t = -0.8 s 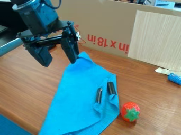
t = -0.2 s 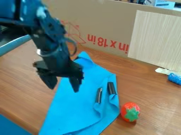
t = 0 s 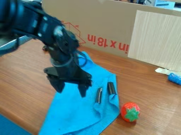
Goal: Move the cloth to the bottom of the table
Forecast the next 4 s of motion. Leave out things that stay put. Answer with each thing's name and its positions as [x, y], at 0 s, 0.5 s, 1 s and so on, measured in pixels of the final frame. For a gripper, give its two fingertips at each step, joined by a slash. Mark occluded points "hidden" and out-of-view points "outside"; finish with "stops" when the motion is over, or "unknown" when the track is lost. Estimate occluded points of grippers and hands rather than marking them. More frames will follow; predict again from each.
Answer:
blue cloth: [80, 101] [82, 100] [80, 94] [78, 85] [76, 78] [76, 87] [77, 106] [81, 105] [85, 91]
black robot gripper: [60, 92]/[83, 97] [72, 93]/[94, 97] [72, 87]/[93, 89] [69, 78]/[88, 78] [68, 71]/[86, 69] [67, 80]/[86, 78] [64, 98]/[86, 96] [68, 98]/[89, 96] [76, 83]/[94, 78]

